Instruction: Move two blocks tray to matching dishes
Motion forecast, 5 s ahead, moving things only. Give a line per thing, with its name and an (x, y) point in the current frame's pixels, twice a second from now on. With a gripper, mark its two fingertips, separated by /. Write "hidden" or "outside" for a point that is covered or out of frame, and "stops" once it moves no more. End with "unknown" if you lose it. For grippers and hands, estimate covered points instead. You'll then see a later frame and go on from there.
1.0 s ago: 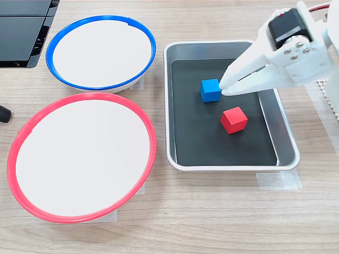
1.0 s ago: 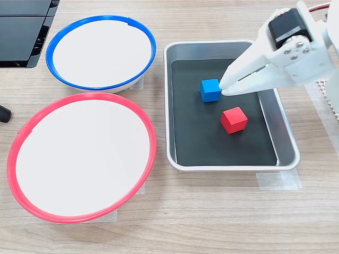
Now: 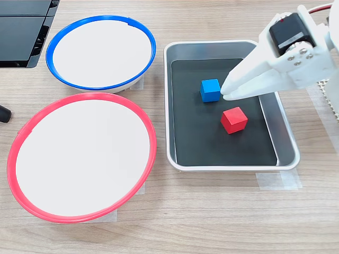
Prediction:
red cube: (234, 120) (234, 120) (242, 116) (121, 106) (76, 171) stops
blue cube: (210, 91) (210, 91) (210, 91) (210, 91) (210, 91) (210, 91) (216, 85) (135, 23) (96, 52) (105, 55) (113, 57)
white gripper: (222, 93)/(225, 98) (228, 93)/(247, 87) (235, 124)/(253, 112) (104, 113)/(134, 108) (142, 108)/(154, 104) (204, 86)/(231, 73) (206, 92)/(226, 84) (130, 19)/(158, 21) outside outside outside

